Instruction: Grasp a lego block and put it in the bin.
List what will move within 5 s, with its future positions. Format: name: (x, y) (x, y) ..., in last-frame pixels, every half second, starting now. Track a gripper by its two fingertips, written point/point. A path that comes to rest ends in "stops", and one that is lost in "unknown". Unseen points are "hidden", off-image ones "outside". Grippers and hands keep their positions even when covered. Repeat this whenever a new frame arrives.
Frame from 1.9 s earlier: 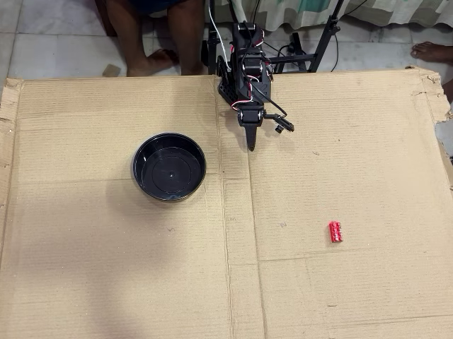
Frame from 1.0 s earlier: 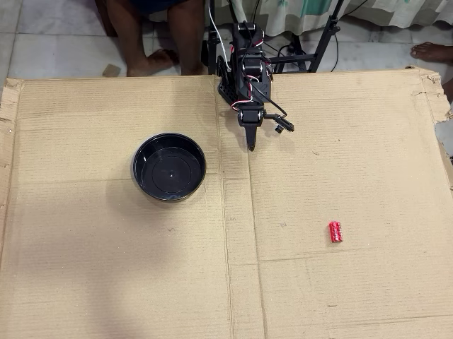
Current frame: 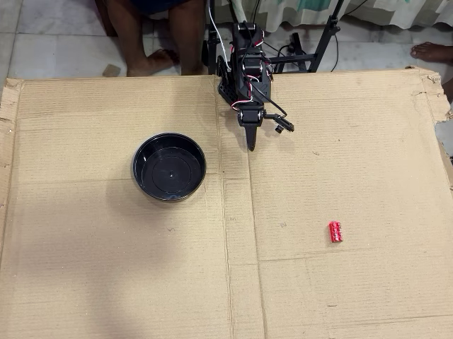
gripper: (251, 152)/(251, 152) (251, 151)/(251, 151) (253, 143)/(253, 143) (257, 148)/(257, 148) (280, 161)/(280, 161) (319, 166)/(319, 166) (344, 170)/(344, 170) (344, 173)/(342, 175) (341, 183)/(327, 194) (348, 200)/(331, 208) (347, 212)/(329, 217)

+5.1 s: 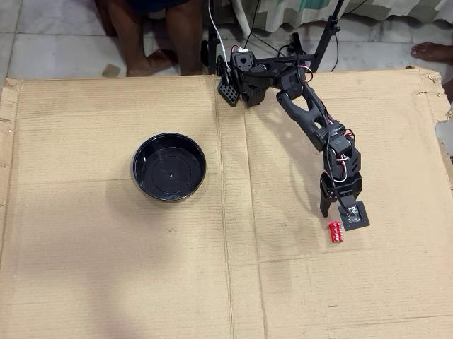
red lego block: (335, 232) (335, 232) (335, 232) (337, 230) (336, 230) (332, 231) (313, 228) (276, 215) (240, 195) (205, 174) (174, 156)
gripper: (347, 213)/(328, 218) (349, 221)/(331, 226) (349, 231)/(331, 235) (347, 236)/(330, 240) (345, 236)/(337, 238) (344, 239)/(336, 241) (323, 235)/(315, 237) (279, 220)/(271, 221) (237, 197)/(228, 196) (203, 174)/(194, 171) (175, 161)/(167, 157)

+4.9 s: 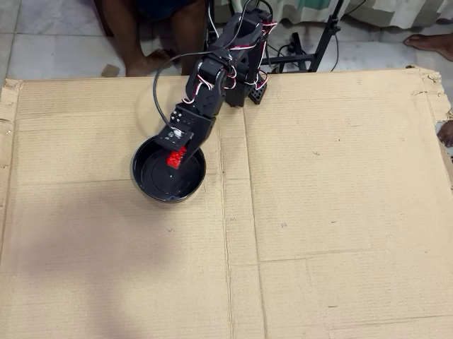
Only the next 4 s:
red lego block: (176, 157) (165, 152) (161, 174) stops
gripper: (180, 164)/(173, 160) (170, 158)/(159, 152) (174, 160)/(161, 153) (210, 175)/(195, 171) (243, 164)/(230, 165) (249, 150)/(243, 151) (248, 153)/(247, 154) (254, 154)/(254, 154) (254, 154)/(254, 154)

